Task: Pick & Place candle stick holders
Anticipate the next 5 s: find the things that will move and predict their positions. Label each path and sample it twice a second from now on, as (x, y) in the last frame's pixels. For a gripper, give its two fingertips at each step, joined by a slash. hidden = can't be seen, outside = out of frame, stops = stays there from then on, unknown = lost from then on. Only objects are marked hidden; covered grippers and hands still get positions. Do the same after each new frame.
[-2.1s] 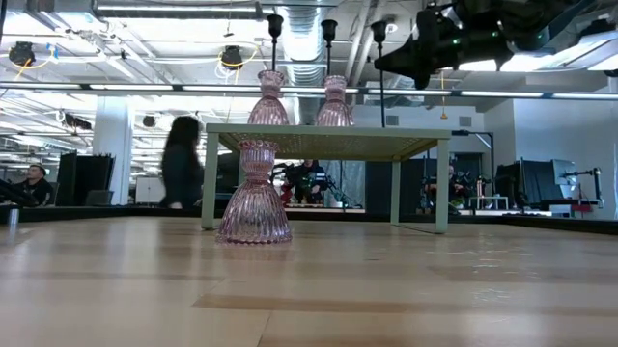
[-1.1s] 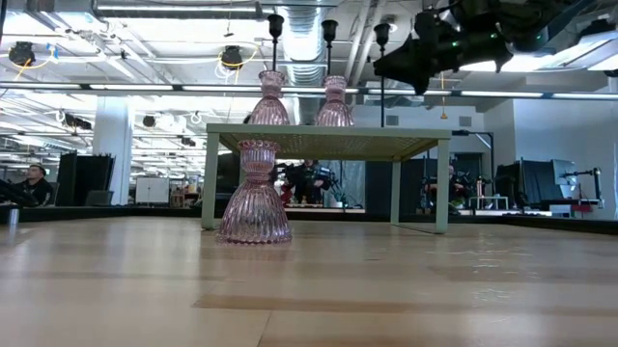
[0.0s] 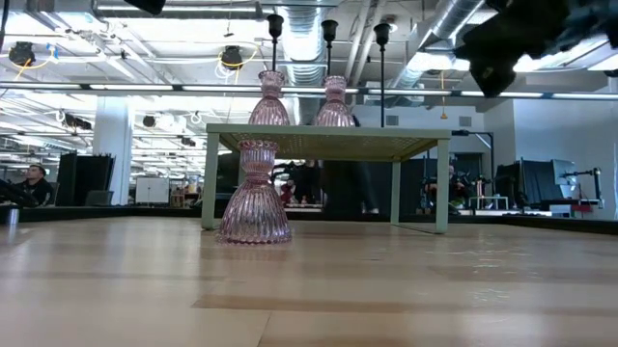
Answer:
pink glass candlestick holder: (255, 193) (255, 193) (255, 193) (255, 193) (255, 193) (254, 192) (252, 192) (251, 192) (251, 188) (324, 156) (415, 18)
robot's right gripper: (463, 40)/(456, 51) (451, 58)/(447, 68) (376, 129)/(376, 136) (285, 180)/(292, 185) (247, 170)/(258, 176) (238, 178)/(270, 192) (236, 179)/(270, 192) (223, 158)/(257, 174) (231, 163)/(245, 171) (281, 122)/(293, 135) outside/(398, 5)

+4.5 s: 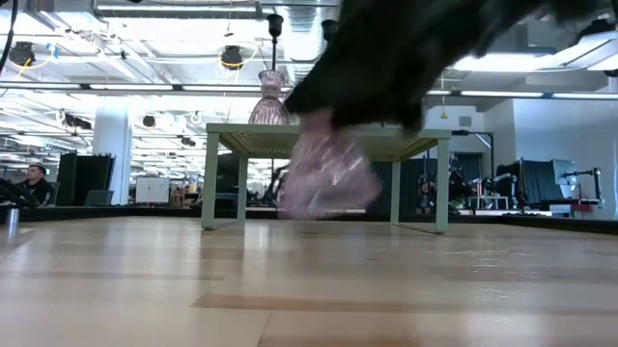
pink glass candlestick holder: (324, 156) (415, 18) (406, 73) (400, 93) (397, 103) stops
robot's right gripper: (281, 122)/(293, 135) outside/(398, 5) (383, 54)/(391, 58) (381, 75)/(389, 78) (382, 86)/(390, 92) (380, 90)/(387, 96) (377, 90)/(392, 102) (378, 51)/(394, 72) outside outside outside

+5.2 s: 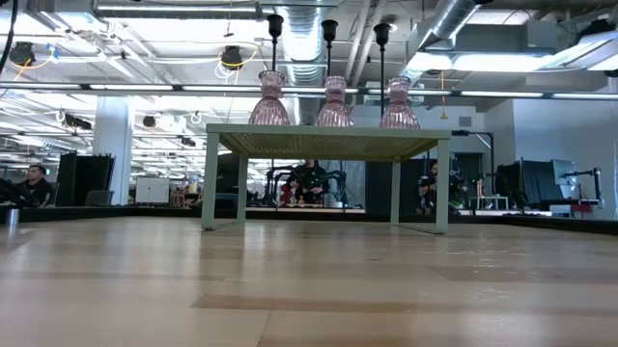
robot's left gripper: outside outside outside outside outside outside outside outside outside outside (275, 56)/(275, 56)
robot's right gripper: outside outside outside outside/(398, 0) outside/(397, 2) outside/(397, 2) outside/(399, 11) (402, 18)/(402, 19) (405, 26)/(405, 26) (412, 47)/(412, 47) (413, 49)/(413, 49)

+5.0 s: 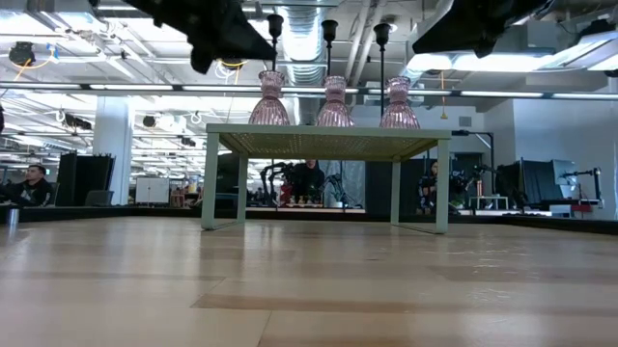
robot's left gripper: (275, 56)/(275, 56) (289, 62)/(289, 62) (294, 69)/(294, 69) (290, 72)/(290, 72) (286, 73)/(286, 73) (281, 77)/(282, 77) (279, 77)/(280, 77) (289, 43)/(290, 43) (269, 22)/(269, 22) (261, 19)/(261, 19) (261, 19)/(261, 19)
robot's right gripper: (413, 49)/(413, 49) (414, 50)/(414, 50) (416, 55)/(416, 55) (416, 55)/(416, 55) (417, 56)/(417, 56) (417, 56)/(417, 56) (417, 56)/(417, 56) (417, 56)/(417, 56) (407, 54)/(407, 54) (393, 72)/(393, 72) (387, 83)/(387, 83)

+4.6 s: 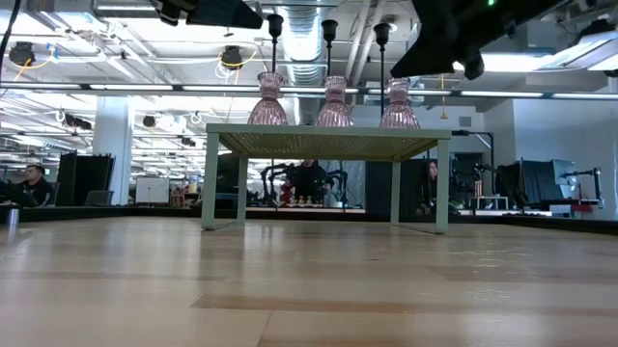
robot's left gripper: (261, 19)/(261, 19) (261, 19)/(261, 19) (261, 20)/(261, 19) (261, 20)/(261, 19) (260, 20)/(260, 20) (260, 20)/(260, 20) (260, 20)/(260, 20) (258, 19)/(258, 19) (249, 11)/(249, 11) stops
robot's right gripper: (392, 75)/(392, 75) (386, 82)/(386, 82) (389, 83)/(389, 83) (384, 66)/(384, 66) (441, 74)/(441, 74) (428, 92)/(428, 92) (411, 61)/(411, 61) (402, 67)/(402, 67) (424, 30)/(424, 30) outside outside

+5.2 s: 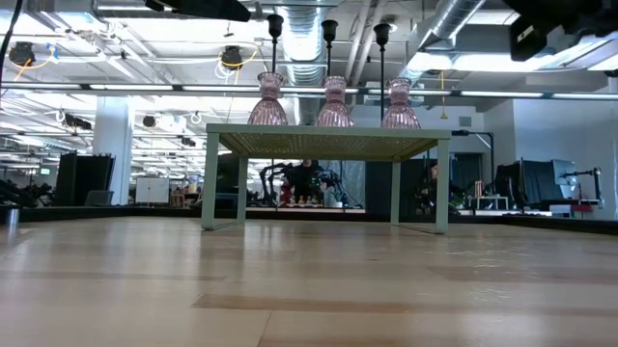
robot's left gripper: (248, 11)/(249, 11) (248, 11)/(249, 11) (248, 11)/(249, 11) (245, 14)/(245, 14) outside (173, 2)/(173, 1) outside (163, 19)/(163, 19) (150, 43)/(149, 42) (144, 80)/(143, 80) (134, 104)/(134, 104)
robot's right gripper: outside (516, 9)/(516, 9) (506, 59)/(506, 59) (520, 64)/(520, 64) stops

